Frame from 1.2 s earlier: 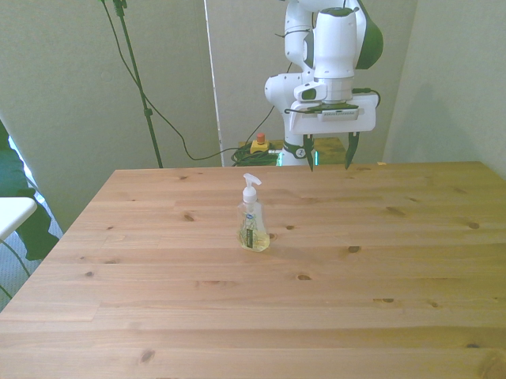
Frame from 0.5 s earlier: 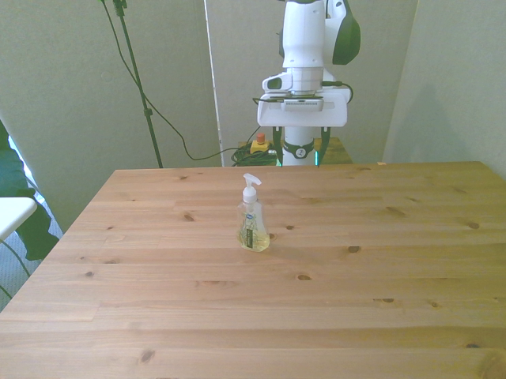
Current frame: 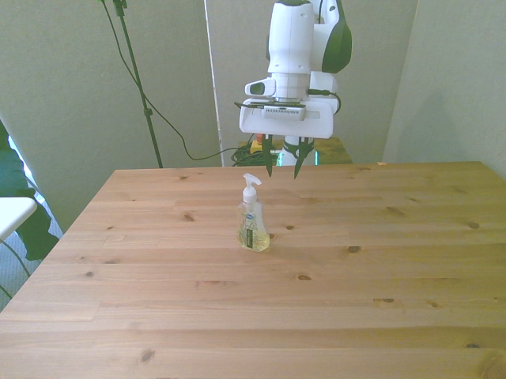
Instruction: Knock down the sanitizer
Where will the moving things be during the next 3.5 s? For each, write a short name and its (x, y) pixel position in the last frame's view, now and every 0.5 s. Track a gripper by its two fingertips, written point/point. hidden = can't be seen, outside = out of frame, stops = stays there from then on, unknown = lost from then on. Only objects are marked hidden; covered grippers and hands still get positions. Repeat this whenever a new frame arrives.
clear sanitizer pump bottle: (252, 220) (252, 220) (254, 245) (257, 270) (258, 283) stops
robot gripper: (270, 177)/(295, 178) (263, 189)/(273, 191) (252, 208)/(259, 209) (242, 226)/(246, 226) (238, 244)/(241, 244) (244, 256)/(248, 256) (246, 246)/(260, 247) (257, 214)/(289, 217)

